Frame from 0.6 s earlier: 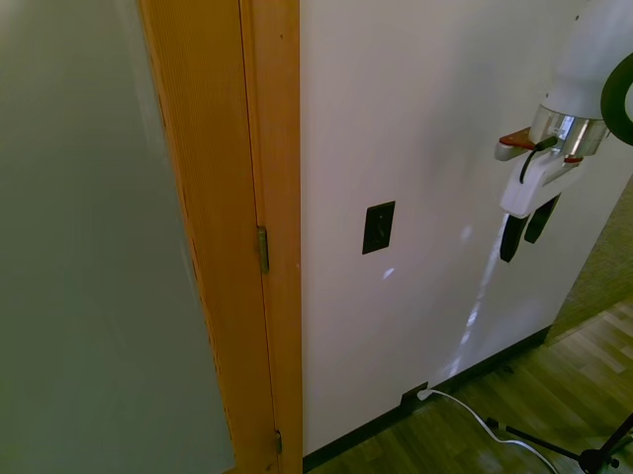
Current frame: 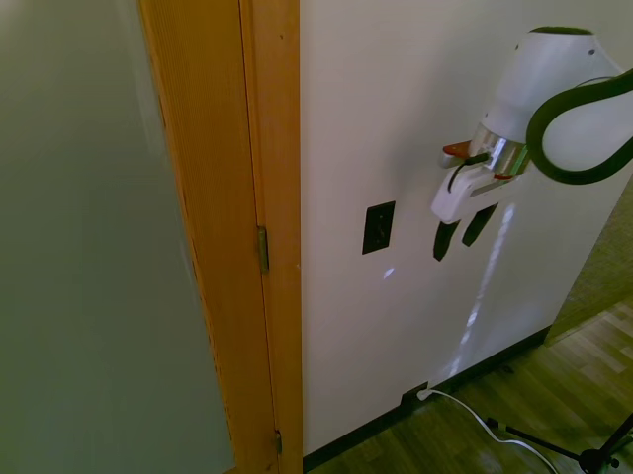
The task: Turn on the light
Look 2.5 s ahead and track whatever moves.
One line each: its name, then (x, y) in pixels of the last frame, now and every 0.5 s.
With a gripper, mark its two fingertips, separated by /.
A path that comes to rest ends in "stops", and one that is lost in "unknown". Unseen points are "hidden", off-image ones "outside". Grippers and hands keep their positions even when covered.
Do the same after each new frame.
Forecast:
robot gripper: (438, 260)/(466, 245) (396, 252)/(429, 244) (386, 243)/(417, 235) (376, 244)/(395, 239) (378, 240)/(386, 237) (386, 227)/(391, 226)

